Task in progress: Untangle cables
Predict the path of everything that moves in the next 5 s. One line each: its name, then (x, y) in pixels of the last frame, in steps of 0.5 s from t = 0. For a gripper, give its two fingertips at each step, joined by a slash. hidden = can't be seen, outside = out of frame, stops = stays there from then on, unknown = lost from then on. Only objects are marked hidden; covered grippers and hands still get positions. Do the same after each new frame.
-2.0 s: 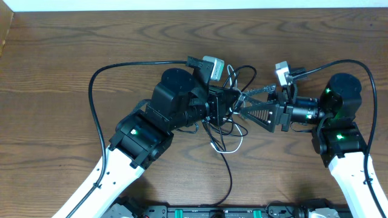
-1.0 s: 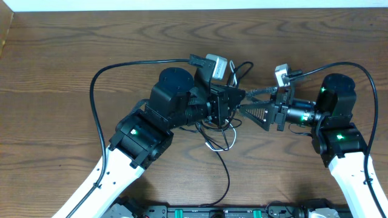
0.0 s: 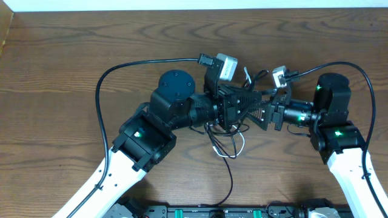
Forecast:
white cable: (238, 119) (237, 120) (236, 121) (235, 116) (234, 116) (234, 116) (235, 117) (240, 122) (252, 131) (258, 133) (256, 131)
thick black USB cable: (233, 117) (233, 118) (232, 119) (233, 113) (232, 113) (232, 113) (233, 115) (239, 119) (252, 124) (258, 124) (250, 135)
thin black cable: (227, 145) (226, 146) (226, 146) (227, 141) (227, 141) (227, 141) (227, 142) (231, 146) (240, 152) (244, 153) (244, 151)
robot's left gripper: (259, 92)/(260, 93) (260, 93)/(261, 94) (255, 89)/(256, 89) (241, 84)/(242, 85) (241, 84)/(242, 84) (241, 84)/(242, 85) (247, 89)/(248, 89) (258, 94)/(258, 95) (267, 102)/(268, 103) (263, 97)/(264, 97) (259, 91)/(260, 92)
robot's right gripper: (240, 108)/(247, 97) (242, 110)/(250, 101) (242, 112)/(251, 102) (256, 104)/(262, 93) (256, 104)/(262, 93) (256, 101)/(264, 91) (254, 103)/(261, 92) (246, 106)/(254, 94) (241, 104)/(254, 95) (261, 104)/(279, 104) (272, 102)/(291, 104)

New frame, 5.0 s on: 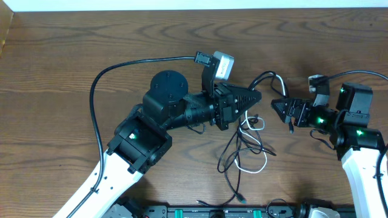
white cable: (256, 131) (249, 120) (223, 108) (209, 106) (202, 105) (193, 104) (182, 104) (170, 101) (168, 101) stops
thick black USB cable: (250, 135) (245, 128) (220, 122) (203, 123) (193, 117) (182, 109) (176, 106) (169, 105) stops
thin black cable: (244, 151) (239, 146) (216, 138) (205, 134) (200, 130) (192, 127) (186, 125) (179, 124) stops
robot's left gripper: (259, 91)/(260, 92) (236, 70)/(237, 70) (216, 56)/(217, 56) (210, 59)/(211, 59) (179, 55)/(180, 55) (151, 71)/(152, 71) (139, 81)/(162, 80) (144, 94)/(171, 95) (160, 103)/(186, 105) (166, 114)/(191, 115) (178, 118)/(184, 118)
robot's right gripper: (272, 102)/(291, 104) (264, 112)/(279, 109) (260, 127)/(274, 119) (247, 140)/(259, 126) stops

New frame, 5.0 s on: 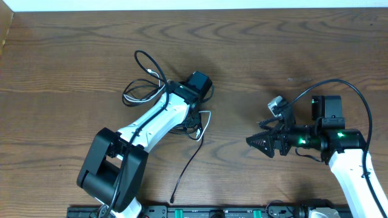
white cable: (166, 101) (171, 110) (177, 119) (184, 125) (195, 124) (194, 127) (184, 138) (180, 141) (179, 139) stops
thick black USB cable: (167, 106) (180, 110) (193, 113) (207, 118) (218, 121) (225, 119) (220, 136) (219, 142) stops
thin black cable: (178, 125) (183, 115) (189, 105) (195, 99) (202, 102) (200, 101) (192, 116) (190, 125) (188, 126) stops
robot's left gripper: (178, 118)/(184, 118) (183, 118)/(185, 118) (184, 93)/(185, 94) (186, 95)/(188, 96) (208, 100)/(209, 101) (196, 98)/(197, 99) (175, 91)/(178, 92) (178, 96)/(189, 100) (170, 104)/(191, 111) (174, 109)/(194, 116) (176, 108)/(195, 115)
robot's right gripper: (247, 139)/(259, 126) (248, 139)/(259, 126) (247, 136)/(259, 122) (244, 124)/(253, 106) (230, 130)/(235, 111) (253, 113)/(256, 111) (301, 111)/(302, 112) (281, 113)/(293, 111) (278, 116)/(292, 113) stops

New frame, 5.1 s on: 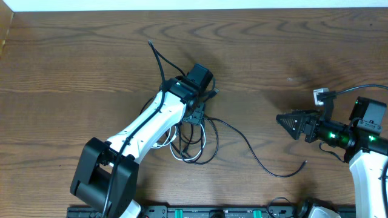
white cable: (178, 138) (178, 138) (178, 138) (177, 139) (185, 123) (195, 104) (187, 121) (207, 133) (226, 137) (237, 135) (242, 140)
thick black USB cable: (217, 142) (217, 142) (217, 142) (218, 143) (218, 131) (217, 115) (206, 121) (230, 134) (247, 138) (252, 136) (257, 139)
thin black cable: (187, 126) (187, 126) (187, 126) (188, 127) (195, 113) (203, 96) (195, 106) (215, 111) (229, 116) stops
robot's left gripper: (177, 107)/(196, 114) (181, 110)/(191, 114) (180, 112)/(190, 116) (181, 118)/(189, 121) (185, 121)/(186, 122) (189, 83)/(191, 84) (186, 87)/(187, 88) (222, 97)/(223, 97) (247, 111)/(247, 112) (231, 107)/(231, 108) (162, 94)/(164, 95)
robot's right gripper: (278, 117)/(292, 114) (278, 117)/(291, 114) (278, 117)/(291, 114) (278, 117)/(291, 114) (278, 117)/(291, 114) (276, 118)/(287, 113) (259, 125)/(264, 112) (241, 128)/(245, 110) (230, 123)/(242, 111) (248, 121)/(273, 121) (260, 119)/(288, 121)

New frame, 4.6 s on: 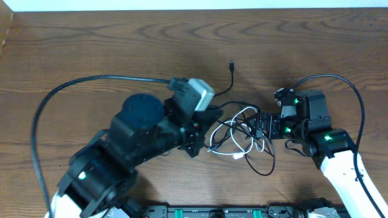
white cable: (239, 134) (242, 141) (246, 147) stops
thick black USB cable: (253, 136) (258, 139) (263, 143) stops
robot's left gripper: (221, 106)/(222, 107) (157, 94)/(158, 95) (154, 106)/(160, 108) (157, 104)/(175, 110) (168, 101)/(187, 106) (171, 97)/(194, 103) (181, 98)/(204, 105) (193, 110)/(216, 119) (194, 110)/(217, 122) (195, 109)/(218, 121) (185, 107)/(208, 117)
robot's right gripper: (249, 120)/(275, 120) (261, 119)/(288, 121) (261, 119)/(288, 122) (260, 119)/(288, 122) (260, 119)/(288, 122) (260, 119)/(288, 122) (260, 119)/(288, 122) (254, 124)/(279, 125) (254, 143)/(278, 139) (254, 144)/(276, 141) (252, 146)/(266, 143)

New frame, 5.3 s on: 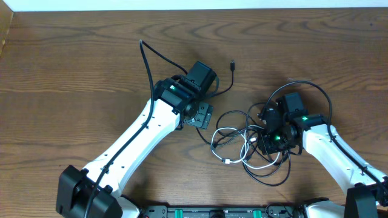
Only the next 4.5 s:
white cable: (245, 148) (233, 139) (222, 130) (224, 134) (241, 131) (242, 133) (242, 138) (244, 142) (242, 142) (216, 132)
thick black USB cable: (264, 146) (258, 131) (251, 116) (269, 100) (289, 94) (289, 94) (290, 96) (290, 97) (290, 97) (275, 89)
thin black cable: (229, 121) (226, 116) (222, 112) (224, 113) (236, 111) (238, 113) (238, 114) (239, 116) (239, 116) (222, 109)
robot's left gripper: (181, 106)/(204, 116) (177, 109)/(201, 118) (175, 108)/(199, 117) (177, 109)/(201, 118) (197, 111)/(222, 122) (220, 112)/(242, 130) (220, 107)/(242, 122) (219, 113)/(240, 125) (223, 120)/(240, 130) (181, 118)/(198, 126)
robot's right gripper: (259, 146)/(259, 146) (246, 114)/(246, 114) (279, 75)/(279, 75) (307, 57)/(307, 57) (330, 35)/(330, 35) (327, 41)/(327, 41) (328, 49)/(328, 49) stops

